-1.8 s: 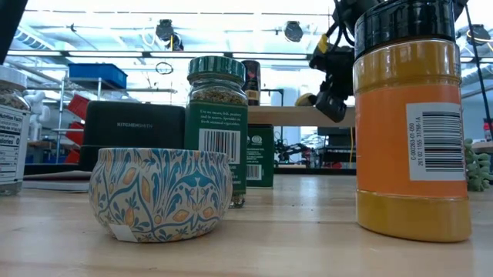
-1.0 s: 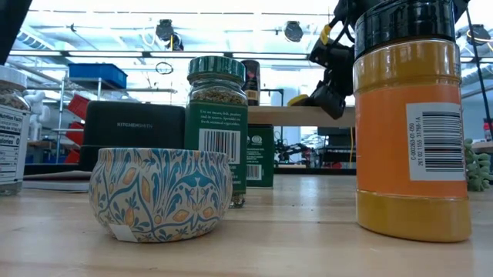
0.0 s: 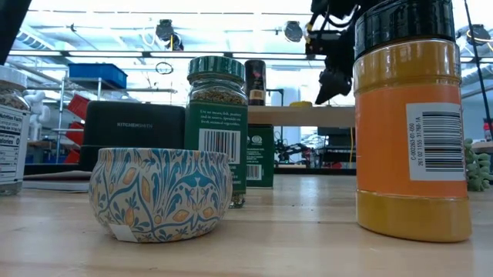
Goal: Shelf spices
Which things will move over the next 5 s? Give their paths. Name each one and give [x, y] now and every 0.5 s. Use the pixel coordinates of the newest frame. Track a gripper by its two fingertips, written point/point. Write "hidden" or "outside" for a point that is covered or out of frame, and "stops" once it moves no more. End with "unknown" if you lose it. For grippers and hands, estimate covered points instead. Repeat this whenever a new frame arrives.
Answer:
robot's right gripper: [318, 102]/[320, 96] [299, 89]/[304, 89] [291, 98]/[297, 102] [291, 108]/[297, 109] [292, 106]/[297, 108] [292, 101]/[294, 102] [293, 101]/[295, 103] [293, 102]/[298, 105] [292, 109]/[297, 113] stops

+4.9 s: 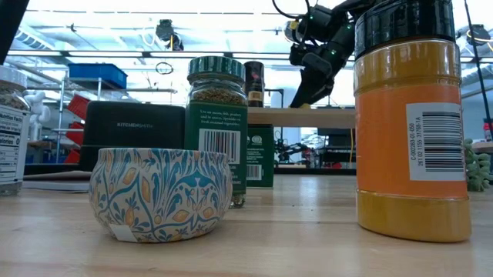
yellow lid: [300, 106] [299, 103] [297, 89] [290, 60] [277, 56] [266, 57] [259, 57] [254, 53] [251, 59] [252, 60] [252, 52]
robot's right gripper: [294, 111]/[296, 114] [296, 104]/[298, 108] [290, 88]/[292, 92] [287, 52]/[289, 59] [270, 53]/[272, 59] [260, 56]/[261, 62] [253, 53]/[254, 60] [250, 50]/[250, 57] [247, 58]/[248, 65] [247, 58]/[248, 65] [248, 49]/[250, 56]

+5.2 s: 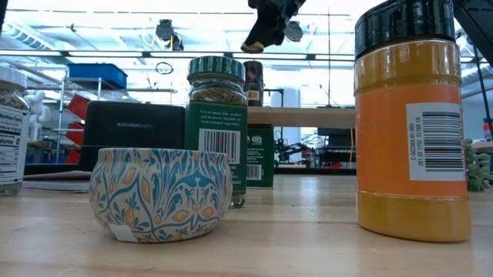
yellow lid: [252, 47] [255, 55] [253, 59] [253, 60] [253, 60] [253, 60] [253, 60] [253, 60] [252, 60] hidden hidden
robot's right gripper: [248, 44]/[250, 51] [250, 52]/[252, 60] [248, 57]/[249, 65] stops

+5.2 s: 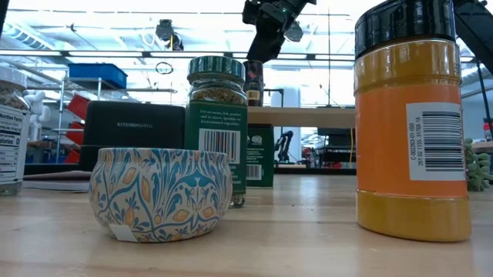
robot's left gripper: outside outside outside outside outside outside outside outside [233, 52]/[221, 37] [242, 113]/[241, 110] [247, 133]/[246, 123]
robot's right gripper: [249, 58]/[249, 68] [248, 51]/[248, 62] [272, 32]/[274, 41] [277, 89]/[278, 93] [257, 90]/[257, 93] [255, 99]/[256, 101] [263, 91]/[264, 94] [315, 49]/[314, 55] [352, 13]/[345, 25] [383, 53]/[375, 63] [380, 41]/[371, 52]

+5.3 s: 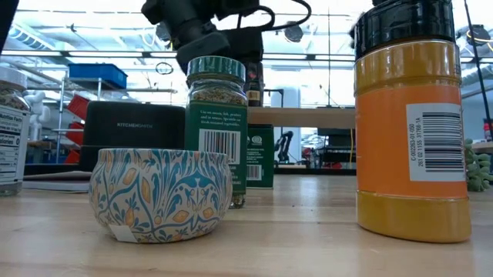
green spice tin: [253, 155] [253, 155] [254, 138] [254, 94] [255, 48] [266, 31] [269, 30] [275, 27] stops
robot's left gripper: [240, 137]/[238, 133] [237, 142]/[233, 142] [249, 149]/[249, 149] [249, 137]/[249, 138] [253, 45]/[253, 38] [263, 26]/[263, 18] [271, 26]/[271, 18] [275, 21]/[276, 14] stops
robot's right gripper: [360, 34]/[350, 46] [320, 96]/[307, 108] [327, 91]/[315, 102] [331, 70]/[320, 83] [299, 32]/[293, 50] [286, 4]/[281, 21] [288, 1]/[282, 19] outside/[281, 16] outside/[275, 9] [275, 3]/[271, 14] [274, 4]/[272, 12]

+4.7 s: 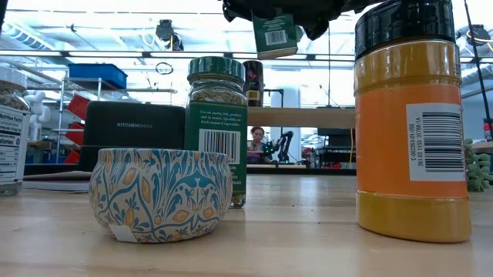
green spice tin: [274, 31] [277, 30] [287, 12] [307, 4] [317, 4] [318, 15] [318, 26] [312, 44] [297, 72] [291, 90] [290, 95]
robot's left gripper: [273, 22]/[274, 14] [273, 21]/[273, 9] [261, 1]/outside outside outside outside outside outside outside outside outside
robot's right gripper: [274, 5]/[271, 14] [275, 2]/[273, 10] outside outside outside outside [325, 5]/[327, 8] [311, 34]/[313, 37] [295, 62]/[296, 65] [286, 75]/[287, 78] [294, 88]/[293, 92]

